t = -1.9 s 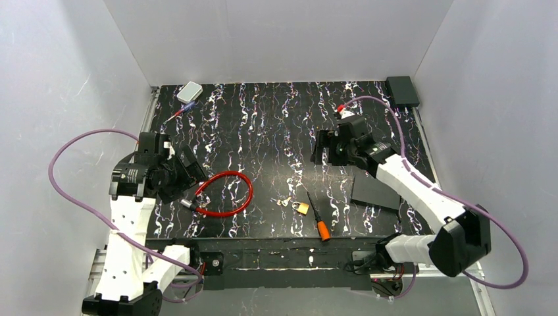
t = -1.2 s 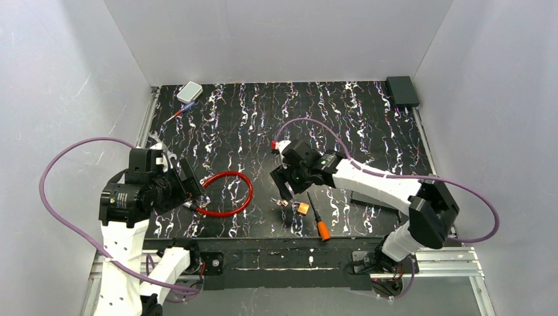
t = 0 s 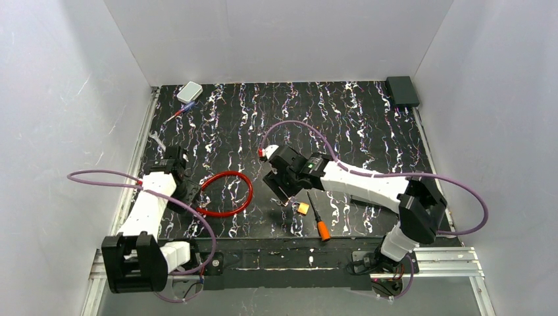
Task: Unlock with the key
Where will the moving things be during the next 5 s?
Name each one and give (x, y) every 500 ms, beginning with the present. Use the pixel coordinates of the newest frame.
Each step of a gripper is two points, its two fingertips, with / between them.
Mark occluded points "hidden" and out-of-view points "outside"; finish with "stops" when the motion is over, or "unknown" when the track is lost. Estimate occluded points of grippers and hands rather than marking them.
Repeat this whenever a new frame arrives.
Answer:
red cable lock: (221, 194) (221, 194) (220, 190) (212, 177) (212, 150) (229, 138) (240, 134) (241, 132) (243, 127) (247, 120) (251, 114)
robot's left gripper: (190, 213)/(198, 201) (192, 208)/(199, 199) (194, 206)/(195, 204) (176, 170)/(178, 168) (187, 132)/(191, 132) (201, 117)/(206, 117) (211, 114)/(216, 115) (215, 114)/(219, 114) (213, 115)/(222, 118) (185, 117)/(216, 126) (202, 133)/(225, 121)
robot's right gripper: (279, 198)/(293, 185) (289, 200)/(303, 187) (291, 201)/(305, 188) (285, 192)/(300, 179) (270, 162)/(289, 152) (259, 111)/(275, 126) (247, 102)/(253, 131) (245, 106)/(249, 131) (244, 112)/(244, 115) (255, 102)/(255, 106) (252, 103)/(252, 106)

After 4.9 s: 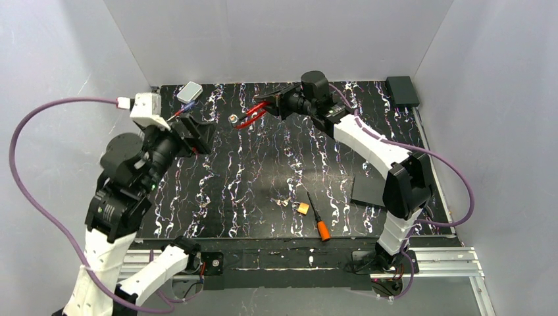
red cable lock: (250, 114) (251, 122) (245, 149) (244, 162) (250, 163) stops
small silver keys: (283, 203) (283, 203) (283, 203) (283, 203) (283, 203) (283, 203) (283, 203) (282, 203) (279, 202) (268, 191) (258, 174)
robot's left gripper: (186, 121)/(215, 122) (200, 140)/(221, 127) (199, 154)/(219, 141) (200, 159)/(220, 146) (204, 180)/(224, 170) (209, 179)/(229, 171) (212, 180)/(231, 171) (209, 180)/(228, 171) (206, 179)/(225, 171) (211, 174)/(229, 168) (225, 169)/(239, 161)
robot's right gripper: (256, 98)/(256, 102) (248, 117)/(248, 119) (243, 152)/(244, 153) (252, 157)/(254, 159) (263, 149)/(280, 153) (280, 171)/(297, 166) (276, 207)/(287, 196) (276, 206)/(283, 197) (278, 202)/(278, 202) (274, 199)/(274, 199) (261, 183)/(261, 183)

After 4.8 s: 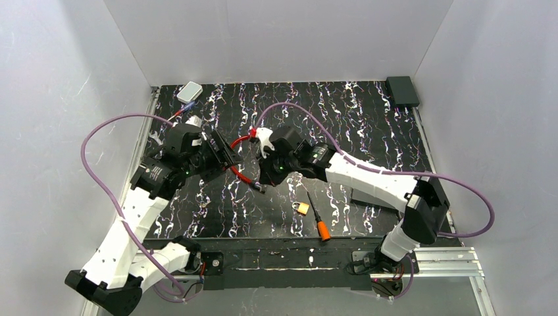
small silver keys: (262, 185) (253, 161) (250, 150) (249, 148) (248, 148) (248, 148) (248, 149) (247, 150) (245, 147) (242, 136) (242, 118)
robot's left gripper: (227, 168)/(241, 159) (242, 162)/(246, 148) (247, 166)/(247, 152) (250, 162)/(249, 149) (251, 157)/(250, 149) (250, 156)/(250, 149) (252, 156)/(250, 146) (251, 152)/(250, 149) (247, 146)/(247, 146) (238, 113)/(238, 113) (246, 101)/(246, 101)
robot's right gripper: (260, 181)/(260, 181) (251, 154)/(251, 154) (250, 143)/(250, 143) (250, 142)/(250, 142) (250, 141)/(250, 141) (249, 140)/(249, 140) (249, 141)/(249, 141) (250, 143)/(250, 143) (248, 148)/(253, 145) (254, 133)/(266, 127) (246, 120)/(250, 119)

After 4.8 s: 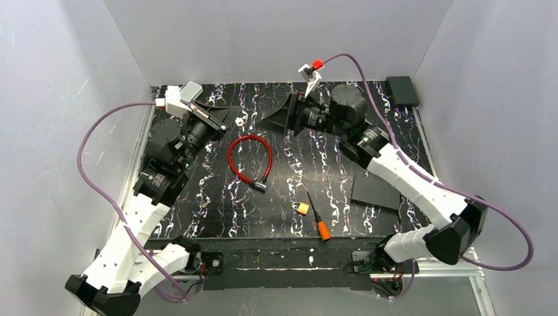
small silver keys: (240, 120) (245, 114) (246, 112) (245, 113) (244, 122) (265, 133) (290, 146) (305, 155) (320, 165) (321, 168) (321, 170)
robot's left gripper: (239, 107)/(239, 107) (247, 100)/(247, 100) (249, 98)/(249, 98) (247, 97)/(250, 96) (221, 99)/(233, 95) (228, 146)/(241, 136) (242, 190)/(252, 176) (251, 185)/(259, 173) (250, 190)/(258, 180) (249, 193)/(256, 184) (257, 192)/(259, 188)
robot's right gripper: (255, 124)/(264, 121) (247, 119)/(249, 118) (244, 118)/(245, 117) (245, 116)/(245, 116) (249, 121)/(249, 121) (272, 133)/(272, 133) (296, 151)/(296, 151) (310, 158)/(310, 158) (320, 163)/(320, 163) (322, 166)/(322, 166) (323, 169)/(323, 169)

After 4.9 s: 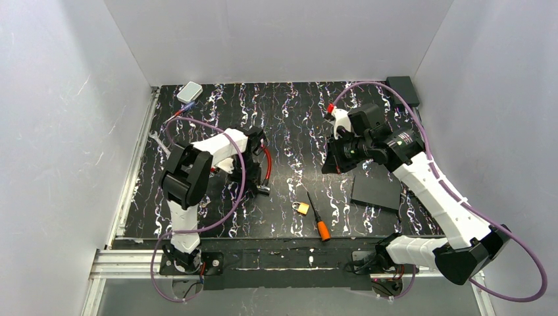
red cable lock: (252, 165) (256, 164) (263, 160) (272, 153) (277, 147) (282, 144) stops
small silver keys: (322, 170) (319, 169) (312, 167) (300, 161) (293, 166) (290, 181) (287, 180) stops
robot's left gripper: (257, 191)/(258, 189) (256, 189)/(258, 186) (256, 181)/(258, 178) (263, 174)/(266, 171) (271, 167)/(273, 164) stops
robot's right gripper: (323, 170)/(323, 170) (321, 169)/(321, 169) (313, 166)/(313, 166) (298, 154)/(298, 154) (293, 168)/(293, 168) (292, 179)/(292, 179) (287, 178)/(287, 178) stops

